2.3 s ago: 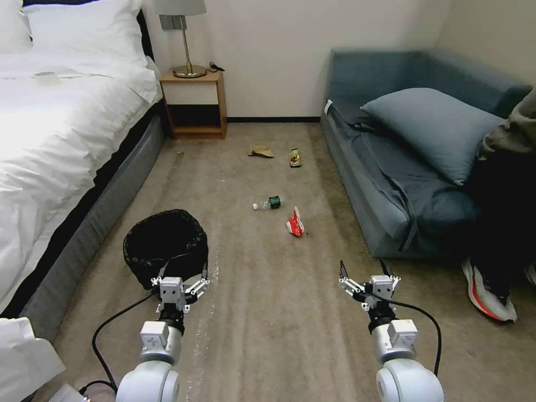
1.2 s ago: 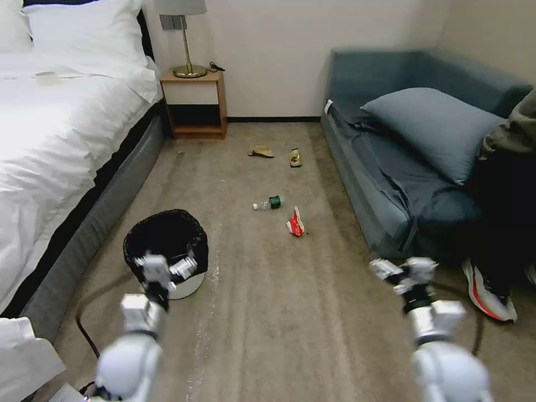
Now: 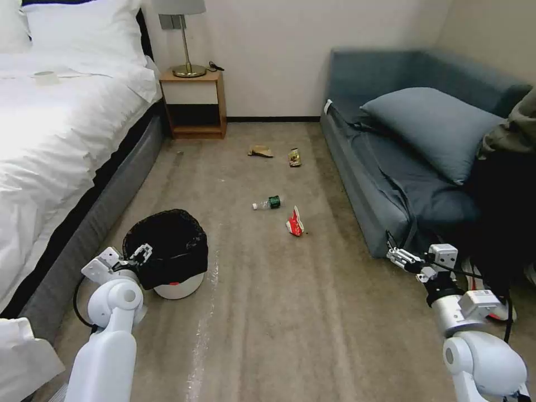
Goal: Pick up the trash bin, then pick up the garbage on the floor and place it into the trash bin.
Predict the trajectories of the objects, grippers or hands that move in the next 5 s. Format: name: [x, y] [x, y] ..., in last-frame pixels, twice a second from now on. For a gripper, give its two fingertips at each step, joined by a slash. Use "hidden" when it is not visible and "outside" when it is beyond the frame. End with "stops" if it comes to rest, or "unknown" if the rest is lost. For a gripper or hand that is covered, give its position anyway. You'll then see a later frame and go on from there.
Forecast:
trash bin with black liner: [166, 253] [166, 253] [166, 253] [164, 254] [161, 250] [157, 236] [159, 233] [161, 232] [162, 231] [159, 231] [157, 232]
robot's left gripper: [122, 270]/[147, 246] [129, 272]/[151, 248] [129, 269]/[147, 250] [132, 271]/[137, 265] [130, 272]/[131, 271] [118, 245]/[120, 244] [113, 229]/[114, 228] [118, 229]/[120, 228] [118, 226]/[119, 225] [117, 228]/[118, 228] [114, 230]/[116, 230]
robot's right gripper: [428, 230]/[387, 232] [414, 233]/[374, 237] [413, 235]/[373, 240] [424, 230]/[382, 234] [425, 229]/[383, 233] [425, 229]/[383, 233] [428, 230]/[386, 233] [433, 234]/[391, 231] [420, 232]/[380, 231] [403, 233]/[365, 237] [400, 234]/[362, 240]

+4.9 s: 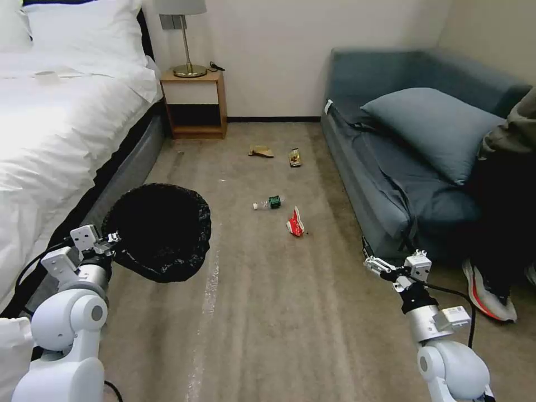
trash bin with black liner: [157, 232] [157, 234] [157, 235] [157, 237] [158, 239] [158, 241] [156, 242] [154, 243] [151, 243] stops
red and white wrapper: [296, 224] [296, 227] [296, 230] [298, 237] [299, 244] [300, 251] [302, 262] [304, 275] [305, 290] [307, 305] [309, 319]
clear plastic bottle with green label: [269, 203] [269, 207] [270, 210] [270, 215] [271, 220] [271, 226] [272, 235] [272, 245] [272, 256] [272, 268] [272, 280]
robot's left gripper: [114, 230]/[116, 229] [115, 232]/[116, 232] [114, 233]/[116, 233] [115, 234]/[116, 234] [114, 235]/[115, 235] [115, 237]/[116, 237] [114, 239]/[115, 239] [109, 241]/[111, 240] stops
robot's right gripper: [401, 234]/[363, 239] [399, 234]/[361, 240] [399, 235]/[361, 241] [399, 238]/[362, 244] [398, 238]/[361, 244] [395, 239]/[359, 246] [394, 239]/[358, 246] [392, 241]/[357, 248] [390, 243]/[355, 250] [388, 245]/[353, 253] [385, 246]/[350, 254]

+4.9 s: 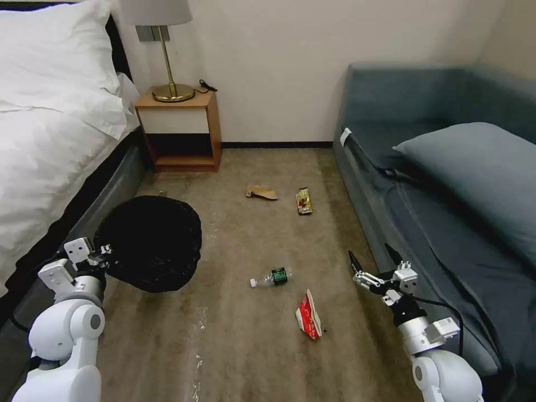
trash bin with black liner: [149, 244] [150, 243] [150, 242] [152, 243] [155, 244] [162, 247] [170, 251] [174, 253] stops
red and white wrapper: [309, 317] [310, 326] [311, 336] stops
clear plastic bottle with green label: [272, 278] [272, 285] [272, 293] stops
robot's left gripper: [105, 242]/[107, 242] [106, 240]/[107, 240] [109, 242]/[110, 241] [111, 243]/[112, 242] [112, 242]/[114, 242] [120, 243]/[122, 243] [132, 248]/[133, 247] [135, 252]/[136, 251] stops
robot's right gripper: [385, 246]/[350, 254] [384, 245]/[349, 253] [384, 244]/[349, 252] [386, 237]/[350, 247] [375, 230]/[340, 236] [351, 246]/[319, 247] [335, 285]/[305, 286] [326, 318]/[297, 323] [322, 326]/[294, 332] [323, 334]/[295, 341] [325, 332]/[298, 339]

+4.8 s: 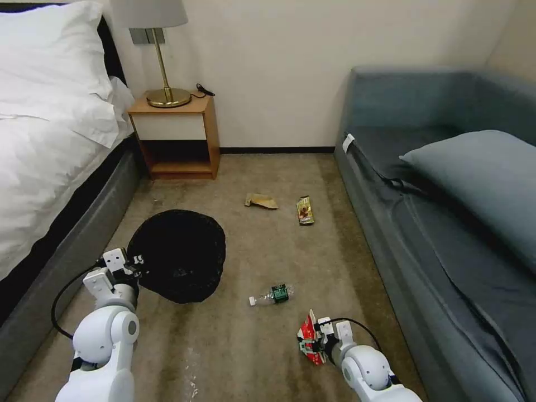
trash bin with black liner: [177, 255] [174, 253] [174, 253] [175, 253] [178, 255] [182, 257] [188, 258] [194, 259] [198, 259] stops
red and white wrapper: [312, 339] [312, 340] [314, 340] [314, 340] [308, 318] [289, 272] [250, 232] [207, 226] [193, 232] [196, 255] [201, 275]
robot's left gripper: [136, 252]/[137, 252] [138, 252]/[139, 252] [135, 251]/[136, 250] [135, 252]/[136, 251] [137, 253]/[138, 252] [143, 255]/[144, 255] [148, 256]/[149, 255] [158, 256]/[160, 256] stops
robot's right gripper: [325, 333]/[298, 339] [323, 332]/[302, 338] [317, 339]/[312, 340] [315, 339]/[315, 339] [313, 333]/[313, 333] [293, 270]/[292, 270] [262, 230]/[262, 231] [204, 225]/[204, 225] [197, 233]/[197, 233] [199, 242]/[196, 244] [210, 238]/[190, 253]

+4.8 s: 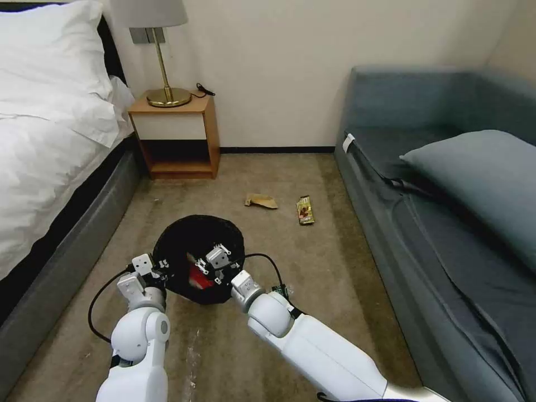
trash bin with black liner: [199, 259] [200, 259] [195, 258] [189, 257] [188, 254] [189, 253] [189, 255] [188, 257] stops
robot's left gripper: [161, 257]/[162, 257] [162, 257]/[163, 257] [156, 256]/[157, 255] [150, 255]/[151, 254] [148, 251]/[150, 250] [153, 250]/[154, 250] [150, 255]/[151, 254] [150, 256]/[151, 255] stops
robot's right gripper: [204, 241]/[192, 251] [218, 236]/[191, 258] [223, 227]/[194, 250] [246, 215]/[215, 234] [281, 213]/[249, 227] [289, 230]/[258, 244] [279, 241]/[253, 260] [274, 250]/[262, 278] [268, 258]/[271, 287] [276, 274]/[281, 302] [278, 278]/[283, 305]

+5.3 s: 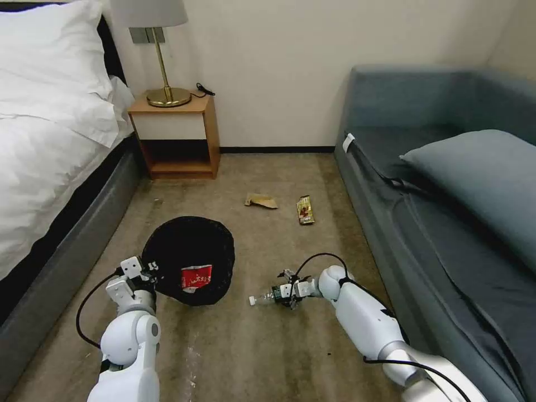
trash bin with black liner: [188, 260] [188, 262] [188, 265] [188, 265] [188, 263] [192, 259] [194, 259] [199, 260] stops
clear plastic bottle with green label: [272, 296] [272, 296] [272, 296] [271, 298] [276, 294] [280, 276] [290, 250] [284, 220] [257, 214] [230, 208] [204, 229]
robot's left gripper: [150, 259]/[151, 259] [149, 261]/[150, 261] [148, 264]/[149, 264] [148, 263]/[150, 262] [149, 262]/[150, 261] [153, 257]/[154, 257] [156, 257]/[157, 256] [162, 257]/[163, 257] [164, 261]/[165, 261] [162, 256]/[163, 256] [163, 253]/[164, 253]
robot's right gripper: [279, 277]/[284, 304] [279, 279]/[283, 306] [276, 283]/[278, 305] [276, 293]/[276, 301] [279, 290]/[279, 295] [283, 275]/[282, 279] [293, 249]/[289, 252] [281, 219]/[277, 222] [250, 202]/[245, 206] [229, 208]/[224, 212] [203, 230]/[198, 234]

